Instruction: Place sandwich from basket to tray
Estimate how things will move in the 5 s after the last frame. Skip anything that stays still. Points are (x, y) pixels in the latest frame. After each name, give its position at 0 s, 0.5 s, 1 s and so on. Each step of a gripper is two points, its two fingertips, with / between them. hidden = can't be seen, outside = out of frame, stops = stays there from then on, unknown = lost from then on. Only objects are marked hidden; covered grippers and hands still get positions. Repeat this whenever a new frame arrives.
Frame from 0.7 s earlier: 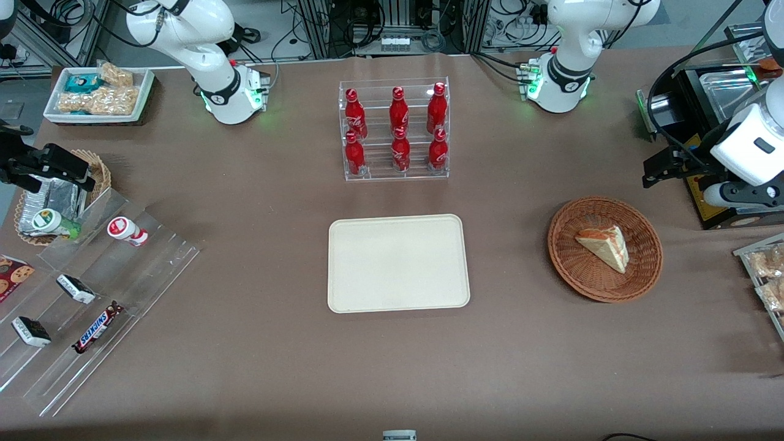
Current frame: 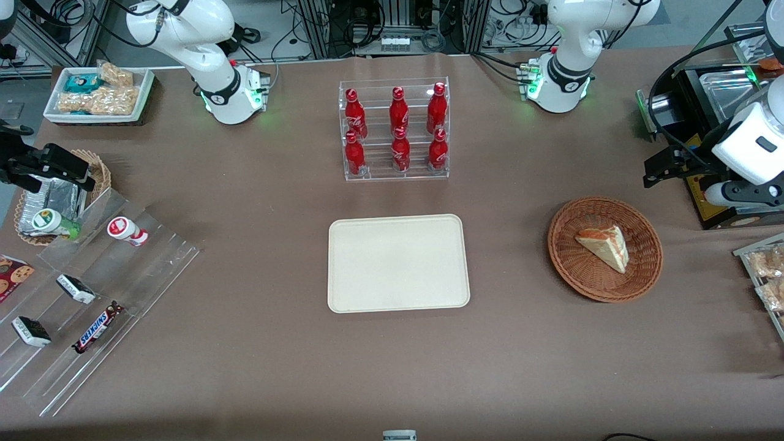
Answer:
triangular sandwich: (605, 246) (605, 246) (605, 246) (605, 246) (605, 246) (602, 246) (599, 245) (534, 251) (478, 257) (425, 263) (405, 265)
gripper: (648, 183)/(699, 185) (640, 185)/(689, 185) (614, 206)/(656, 205) (612, 226)/(647, 221) (613, 252)/(631, 226) (603, 255)/(614, 231) (600, 241)/(603, 235) (537, 244)/(542, 240) (452, 254)/(457, 251) (406, 252)/(411, 251) (406, 253)/(411, 252)

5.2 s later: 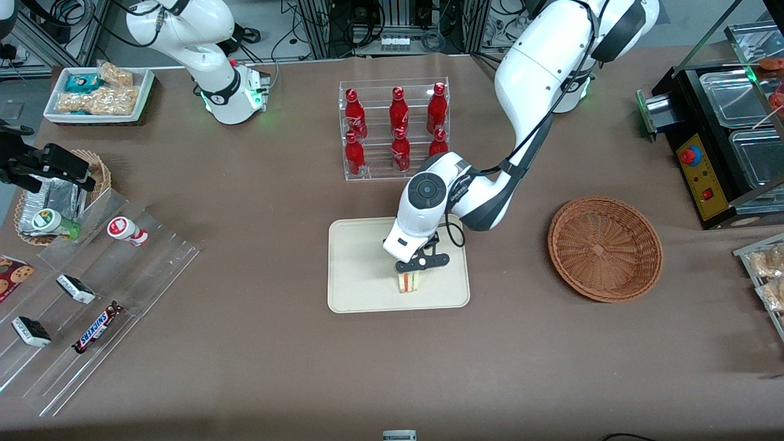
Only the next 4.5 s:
gripper: (402, 255)/(414, 252) (393, 252)/(428, 245) (451, 253)/(489, 240) (528, 261)/(567, 250) (575, 223)/(620, 215) (596, 215)/(642, 207) (620, 210)/(665, 205) (638, 198)/(686, 197) (641, 192)/(691, 194) (646, 184)/(697, 186)

